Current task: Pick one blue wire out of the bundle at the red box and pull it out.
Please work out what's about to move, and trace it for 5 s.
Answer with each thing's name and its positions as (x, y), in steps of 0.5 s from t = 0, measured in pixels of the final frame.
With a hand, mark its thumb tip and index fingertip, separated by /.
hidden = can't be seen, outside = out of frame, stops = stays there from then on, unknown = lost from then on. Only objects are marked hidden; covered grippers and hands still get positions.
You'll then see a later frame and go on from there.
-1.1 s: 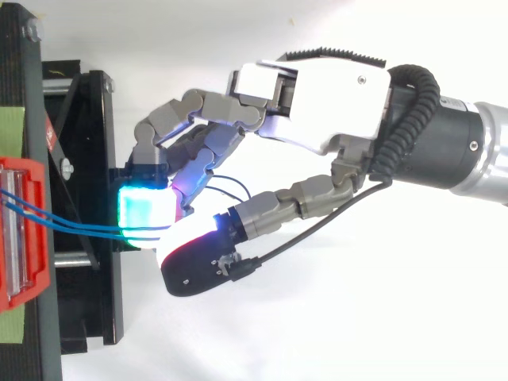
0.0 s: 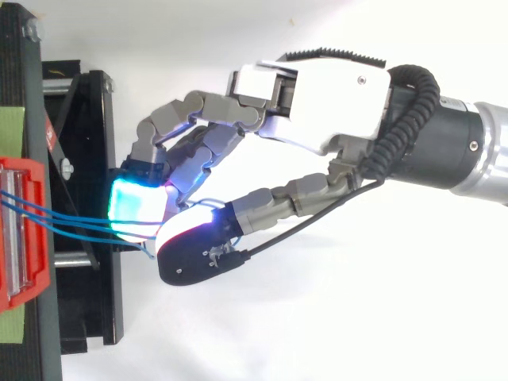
long blue wire: (139, 223) (139, 210) (140, 213) (143, 213) (145, 212) (147, 212) (150, 212) (153, 212) (155, 213) (156, 217) (163, 212)
curved blue wire: (123, 233) (121, 221) (121, 229) (121, 233) (122, 237) (123, 240) (124, 241) (126, 242) (127, 243) (129, 244) (113, 199)
robot hand: (161, 241)/(139, 233) (156, 229)/(141, 222) (155, 228)/(142, 228) (160, 240)/(148, 235) (159, 240)/(150, 235) (159, 240)/(153, 236) (157, 236)/(154, 236) (154, 231)/(154, 236) (154, 229)/(156, 237) (162, 234)/(164, 240) (179, 233)/(179, 233)

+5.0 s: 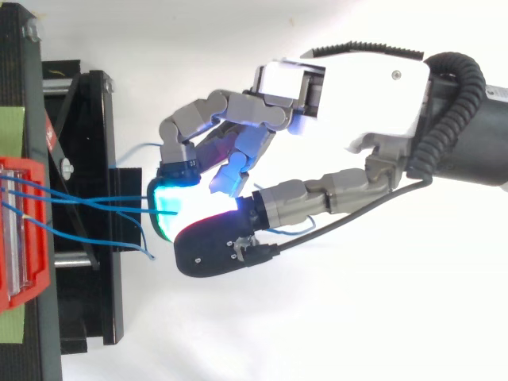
long blue wire: (163, 212) (179, 201) (179, 206) (179, 209) stops
curved blue wire: (113, 199) (119, 220) stops
robot hand: (179, 233)/(179, 233) (215, 221)/(218, 222) (214, 228)/(215, 227) (213, 233)/(214, 231) stops

